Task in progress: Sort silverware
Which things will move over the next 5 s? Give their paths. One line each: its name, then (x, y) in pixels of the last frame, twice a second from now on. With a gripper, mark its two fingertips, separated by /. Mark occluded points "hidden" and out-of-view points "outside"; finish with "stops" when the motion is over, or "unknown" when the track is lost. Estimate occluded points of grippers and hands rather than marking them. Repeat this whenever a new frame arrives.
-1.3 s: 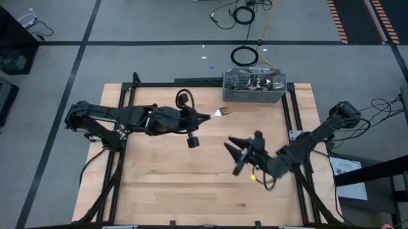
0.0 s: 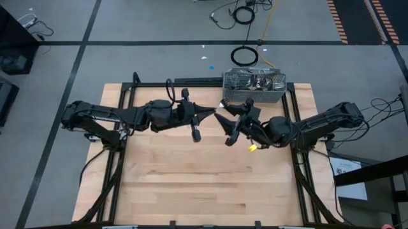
silver fork: (216, 110) (215, 115) (215, 119) (214, 123) (222, 111) (256, 83) (253, 83) stops
robot's left gripper: (216, 108)/(216, 109) (214, 106)/(214, 107) (216, 112)/(216, 112) (218, 127)/(218, 128) (214, 122)/(214, 125) (195, 110)/(198, 117) (174, 105)/(178, 110) stops
robot's right gripper: (215, 113)/(220, 103) (216, 104)/(220, 98) (217, 101)/(218, 98) (211, 116)/(211, 114) (219, 105)/(219, 105) (256, 77)/(256, 77) (270, 61)/(270, 61) (268, 63)/(268, 63) (269, 70)/(269, 70) (268, 69)/(274, 69) (271, 65)/(278, 64)

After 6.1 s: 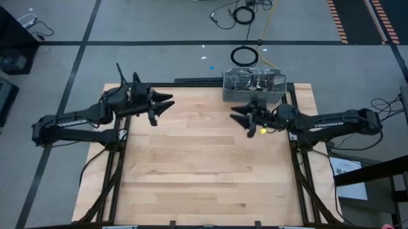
robot's left gripper: (174, 95)/(175, 101) (156, 103)/(156, 108) (148, 107)/(148, 112) (150, 109)/(150, 113) (151, 109)/(151, 113) (153, 110)/(153, 115) (158, 115)/(158, 120) stops
robot's right gripper: (230, 114)/(231, 108) (232, 128)/(232, 123) (248, 130)/(248, 130) (253, 127)/(253, 127) (254, 130)/(254, 130) stops

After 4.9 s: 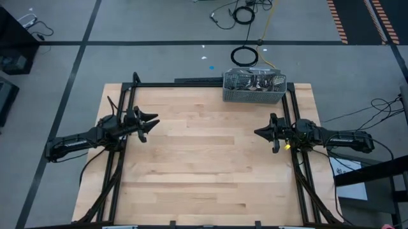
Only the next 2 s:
robot's right gripper: (254, 132)/(254, 132) (254, 134)/(254, 134) (255, 143)/(255, 143) stops

